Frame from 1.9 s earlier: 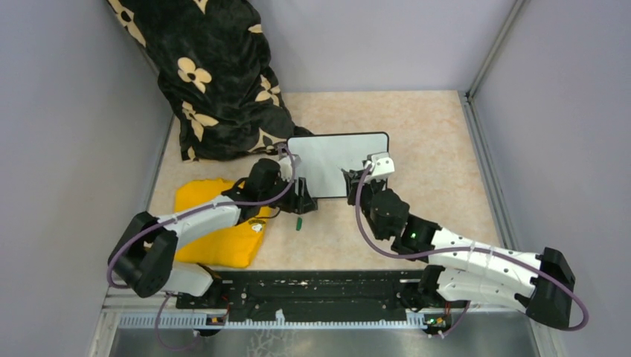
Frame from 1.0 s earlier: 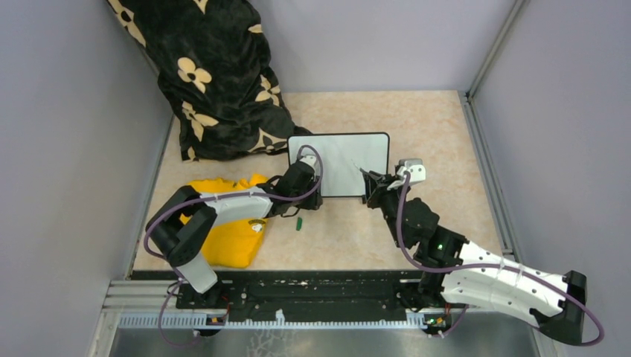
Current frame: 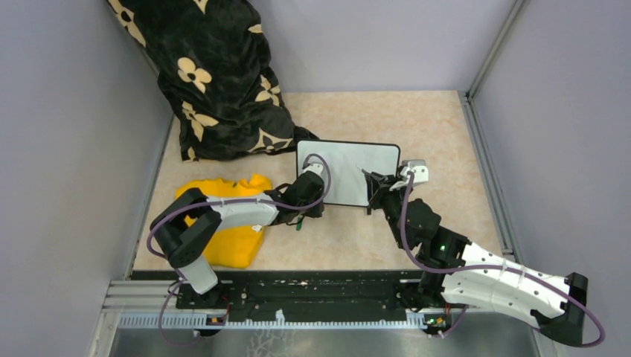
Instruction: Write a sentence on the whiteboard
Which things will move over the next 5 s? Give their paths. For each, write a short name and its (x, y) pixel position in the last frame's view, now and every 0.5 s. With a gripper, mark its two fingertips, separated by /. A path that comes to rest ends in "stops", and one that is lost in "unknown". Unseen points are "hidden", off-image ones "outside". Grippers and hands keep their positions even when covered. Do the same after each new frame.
green marker pen: (370, 176) (373, 176) (369, 177) (361, 181) (355, 183) (353, 183) (347, 183) (338, 179) (333, 174) (334, 172) (328, 178)
robot's left gripper: (318, 207)/(323, 208) (302, 195)/(322, 198) (279, 160)/(297, 165) (274, 155)/(288, 157) (294, 163)/(297, 166) (309, 178)/(311, 185) (302, 178)/(304, 183) (300, 174)/(301, 177) (301, 184)/(302, 186) stops
robot's right gripper: (368, 172)/(371, 172) (372, 172)/(375, 172) (364, 177)/(367, 176) (356, 181)/(359, 180) (351, 179)/(354, 178) (351, 179)/(353, 178) (346, 180)/(349, 179) (337, 178)/(340, 177) (330, 169)/(333, 169) (330, 167)/(333, 167) (323, 174)/(326, 173)

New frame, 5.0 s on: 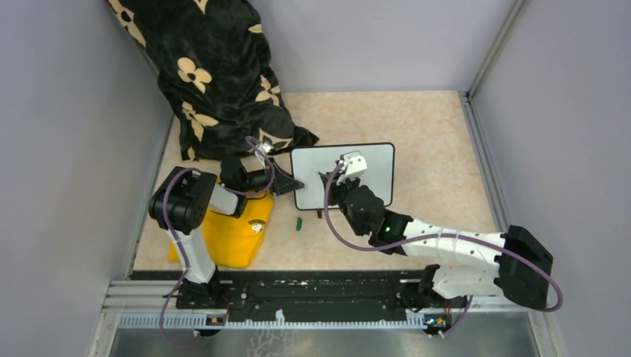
green marker pen: (327, 178) (323, 172) (319, 170) (318, 170) (318, 170) (320, 170) (323, 169) (325, 168) (326, 168) (324, 170) (321, 175)
robot's right gripper: (323, 174)/(326, 173) (318, 165)/(321, 165) (314, 163)/(317, 162) (314, 163)/(316, 163) (314, 164)/(317, 164) (316, 167)/(319, 167) (320, 168)/(323, 167) (323, 163)/(326, 162) (322, 163)/(325, 163) (321, 165)/(324, 164) (319, 172)/(322, 172)

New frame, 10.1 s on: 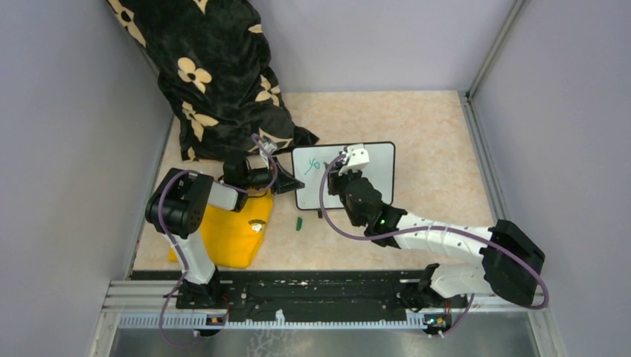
green marker pen: (333, 169) (334, 169) (336, 173) (340, 174) (341, 170) (345, 167) (355, 169) stops
robot's right gripper: (328, 163)/(331, 163) (331, 163)/(334, 162) (333, 169)/(336, 169) (339, 172)/(342, 171) (340, 169)/(343, 168) (339, 160)/(342, 160) (352, 164)/(355, 163) stops

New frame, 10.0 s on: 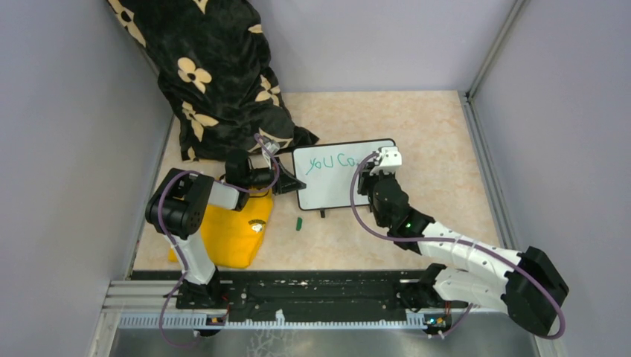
green marker pen: (363, 168) (365, 169) (367, 171) (369, 170) (369, 169) (369, 168) (370, 167) (371, 166) (373, 167) (377, 170) (378, 172)
robot's right gripper: (362, 165)/(365, 164) (362, 163)/(365, 163) (364, 168)/(367, 168) (367, 166)/(370, 166) (367, 163)/(370, 163) (367, 164)/(370, 164) (369, 171)/(372, 171) (367, 165)/(370, 165) (371, 161)/(374, 161) (375, 164)/(378, 164) (376, 169)/(379, 169)

